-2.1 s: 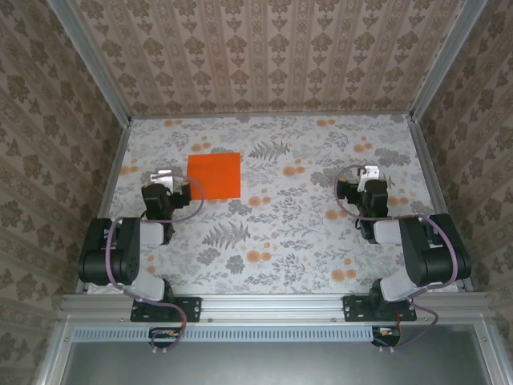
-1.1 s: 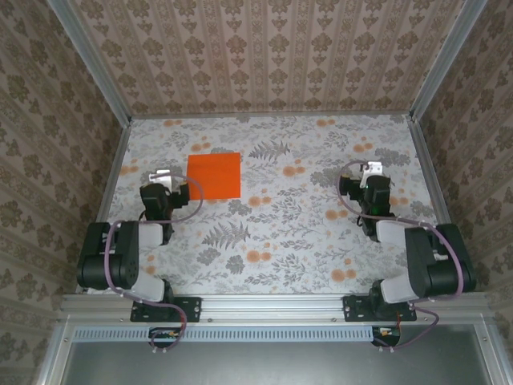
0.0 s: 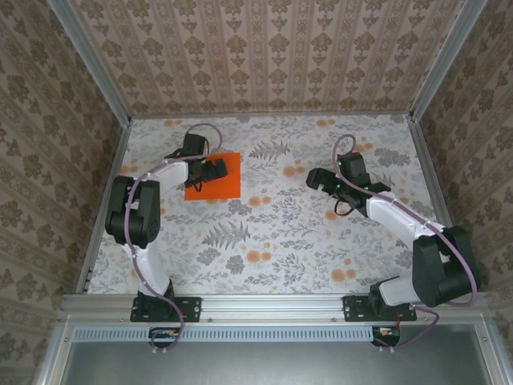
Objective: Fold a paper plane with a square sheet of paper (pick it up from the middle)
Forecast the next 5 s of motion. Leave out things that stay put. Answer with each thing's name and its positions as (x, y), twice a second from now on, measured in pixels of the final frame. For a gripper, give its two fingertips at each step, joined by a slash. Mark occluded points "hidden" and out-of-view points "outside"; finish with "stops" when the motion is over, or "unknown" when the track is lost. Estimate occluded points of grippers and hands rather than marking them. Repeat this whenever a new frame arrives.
orange paper sheet: (213, 176) (230, 181) (252, 192) (255, 194) (270, 206) (291, 227) (291, 227) (290, 227) (288, 227) stops
robot's left gripper: (197, 180)/(221, 172) (214, 187)/(236, 179) (234, 192)/(254, 180) (179, 192)/(197, 174) (173, 198)/(192, 180) (175, 199)/(193, 181) (177, 199)/(196, 181) (180, 199)/(199, 182) (183, 200)/(202, 183) stops
robot's right gripper: (311, 179)/(335, 188) (305, 180)/(328, 189) (288, 190)/(306, 196) (230, 200)/(245, 202) (251, 222)/(267, 222) (273, 234)/(300, 230) (274, 229)/(301, 224) (277, 230)/(301, 226) (278, 229)/(298, 226) (271, 221)/(296, 217) (274, 222)/(292, 219)

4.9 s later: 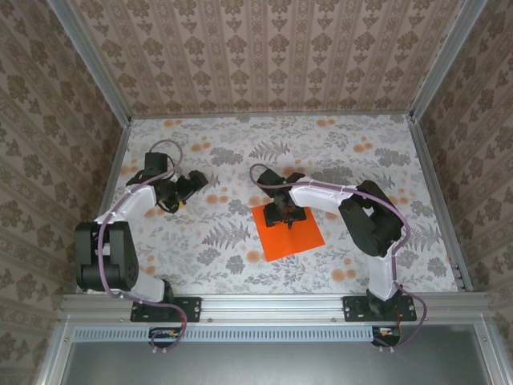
orange paper sheet: (289, 227) (271, 219) (259, 214) (268, 220) (267, 217) stops
robot's left gripper: (185, 202)/(204, 185) (192, 210)/(210, 193) (209, 205)/(225, 192) (232, 211)/(247, 202) (255, 219)/(264, 214) (265, 208)/(265, 208) (268, 209)/(268, 209) (263, 215)/(263, 215) (248, 209)/(257, 201) (232, 208)/(250, 196) (232, 206)/(251, 197)
robot's right gripper: (273, 223)/(294, 219) (267, 215)/(271, 216) (263, 205)/(269, 208) (274, 213)/(287, 217) (272, 208)/(285, 213) (282, 201)/(296, 209) (282, 202)/(295, 211) (275, 209)/(285, 215) (278, 214)/(286, 217) stops

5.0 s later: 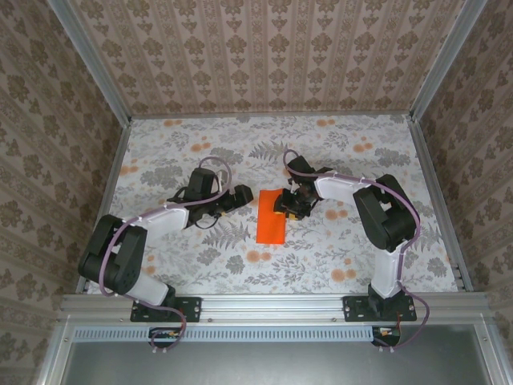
robot's left gripper: (232, 206)/(251, 197) (243, 210)/(260, 203) (256, 210)/(265, 207) (258, 210)/(265, 208) (263, 212)/(267, 210) (263, 214)/(266, 212) (263, 215)/(265, 214) (262, 219)/(263, 219) stops
robot's right gripper: (278, 215)/(288, 219) (277, 215)/(288, 219) (277, 215)/(288, 219) (277, 216)/(288, 219) (277, 216)/(288, 220) (277, 216)/(288, 220) (277, 216)/(288, 220) (277, 216)/(288, 219) (282, 209)/(296, 211) (273, 212)/(275, 213) (273, 218)/(273, 218)

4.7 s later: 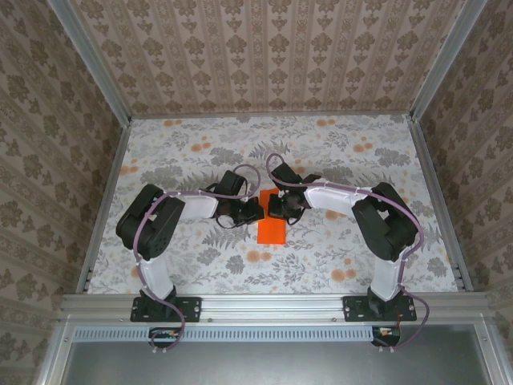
robot's right gripper: (273, 215)/(273, 216) (273, 218)/(274, 219) (281, 219)/(281, 219) (288, 214)/(288, 214) (275, 213)/(275, 213) (292, 201)/(292, 201) (273, 205)/(273, 205) (289, 194)/(289, 195) (275, 197)/(275, 197) (295, 187)/(295, 187) (278, 212)/(278, 212)

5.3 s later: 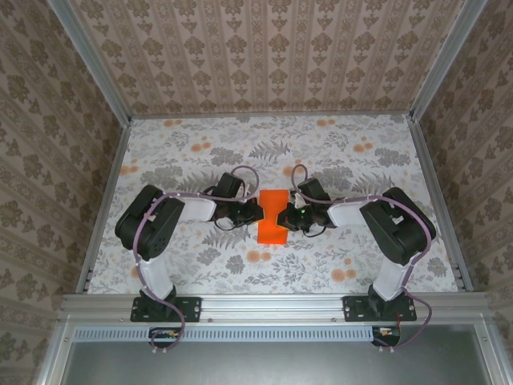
robot's left gripper: (262, 221)/(262, 221) (263, 221)/(263, 221) (263, 221)/(263, 221) (263, 221)/(263, 221) (263, 221)/(263, 221) (257, 214)/(257, 214) (264, 225)/(268, 224) (275, 231)/(275, 231) stops
robot's right gripper: (277, 224)/(277, 224) (290, 229)/(290, 229) (272, 227)/(272, 227) (278, 236)/(278, 236) (290, 245)/(290, 245) (274, 207)/(275, 207) (274, 207)/(274, 207) (279, 216)/(279, 216) (277, 213)/(277, 213) (278, 199)/(278, 199) (283, 186)/(283, 186)

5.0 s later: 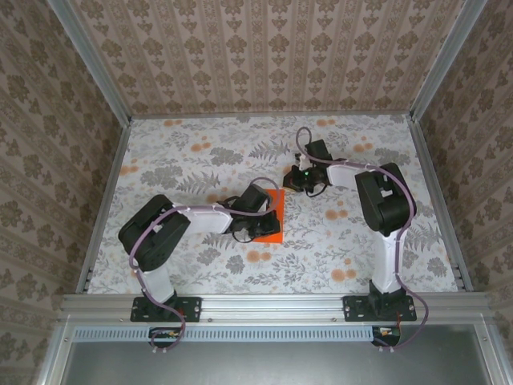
orange paper sheet: (269, 216) (269, 216) (269, 216) (269, 216) (269, 216) (269, 216) (268, 216) (266, 215) (264, 215) (259, 216) (255, 216)
robot's left gripper: (278, 230)/(278, 230) (242, 222)/(259, 215) (237, 232)/(260, 223) (246, 236)/(267, 224) (252, 236)/(271, 224) (254, 232)/(267, 222) (256, 226)/(262, 221) (255, 225)/(255, 224) (253, 224)/(257, 221) (249, 226)/(250, 226) (243, 228)/(245, 226)
robot's right gripper: (283, 186)/(283, 186) (279, 199)/(284, 201) (275, 207)/(282, 209) (276, 206)/(282, 209) (276, 207)/(282, 209) (277, 207)/(282, 209) (276, 207)/(282, 209) (268, 199)/(274, 202) (266, 208)/(272, 210) (265, 208)/(271, 211) (259, 215)/(262, 217)

